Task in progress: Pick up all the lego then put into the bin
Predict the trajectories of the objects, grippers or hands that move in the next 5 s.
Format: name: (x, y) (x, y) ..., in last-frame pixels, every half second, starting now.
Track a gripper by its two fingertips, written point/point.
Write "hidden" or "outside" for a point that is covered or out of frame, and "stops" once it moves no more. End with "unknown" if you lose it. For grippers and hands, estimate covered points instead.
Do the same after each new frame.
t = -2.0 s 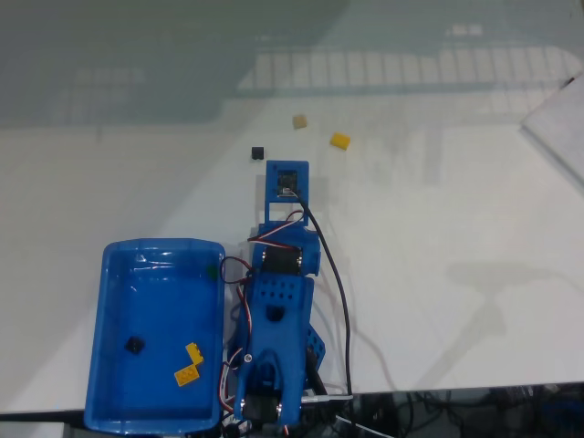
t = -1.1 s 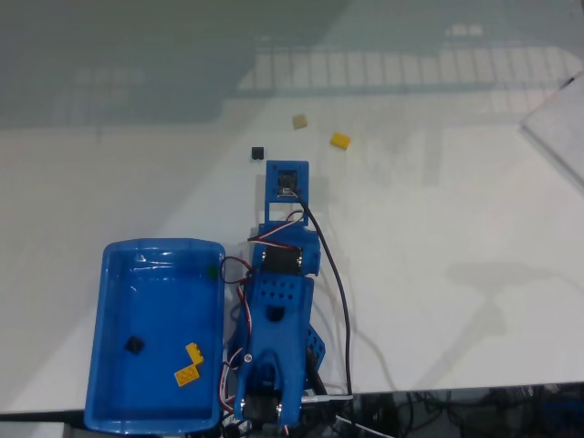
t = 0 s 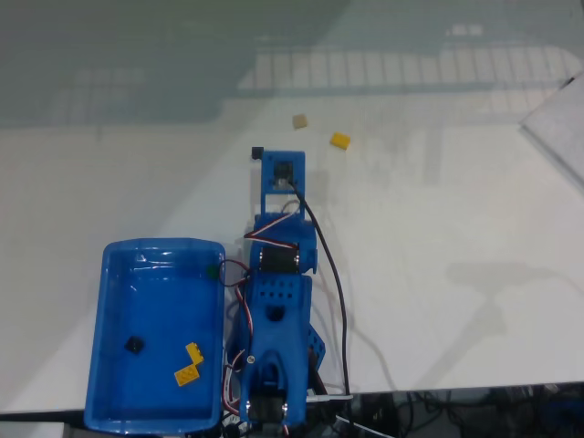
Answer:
black lego brick: (258, 153) (258, 153) hidden hidden hidden hidden hidden hidden hidden hidden (209, 331)
gripper: (292, 224)/(286, 223) (273, 174)/(242, 170) (271, 157)/(243, 155) (272, 153)/(245, 152) (273, 154)/(252, 153) (273, 154)/(258, 154) (272, 153)/(266, 153) (204, 131)/(197, 131) (165, 276)/(159, 282) (167, 256)/(137, 281) (258, 123)/(225, 112)

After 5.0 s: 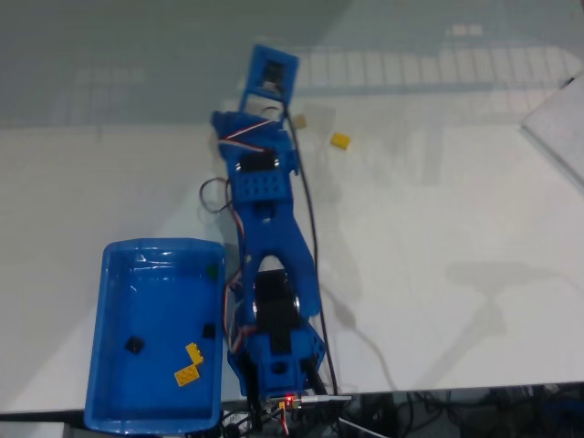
gripper: (258, 123)/(225, 112) (294, 124)/(268, 107) (303, 119)/(284, 95) (303, 124)/(287, 102) (304, 128)/(291, 109) (304, 128)/(294, 112) (304, 127)/(297, 117) (303, 126)/(300, 121) (249, 103)/(244, 98) (144, 200)/(136, 201) (164, 303)/(158, 311)

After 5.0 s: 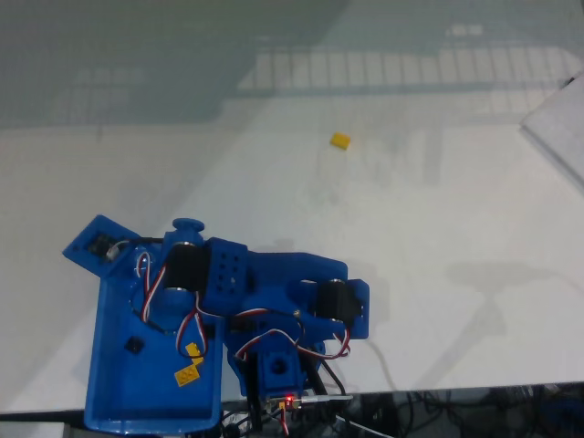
gripper: (164, 303)/(158, 311) (172, 286)/(143, 317) (269, 114)/(226, 107) (355, 135)/(316, 123) (359, 147)/(323, 136) (359, 151)/(324, 141) (360, 144)/(334, 137) (358, 144)/(347, 141) (319, 101)/(307, 96) (174, 187)/(160, 189) (154, 291)/(143, 301)

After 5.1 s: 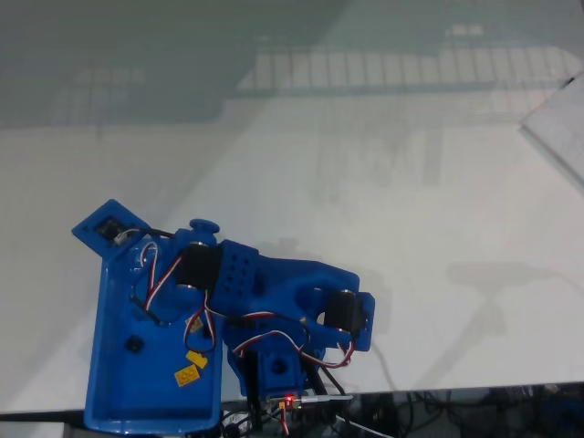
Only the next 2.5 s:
gripper: (156, 292)/(142, 305) (162, 264)/(129, 287) (263, 146)/(253, 145) (294, 200)/(294, 200) (291, 238)/(291, 238) (291, 239)/(290, 239)

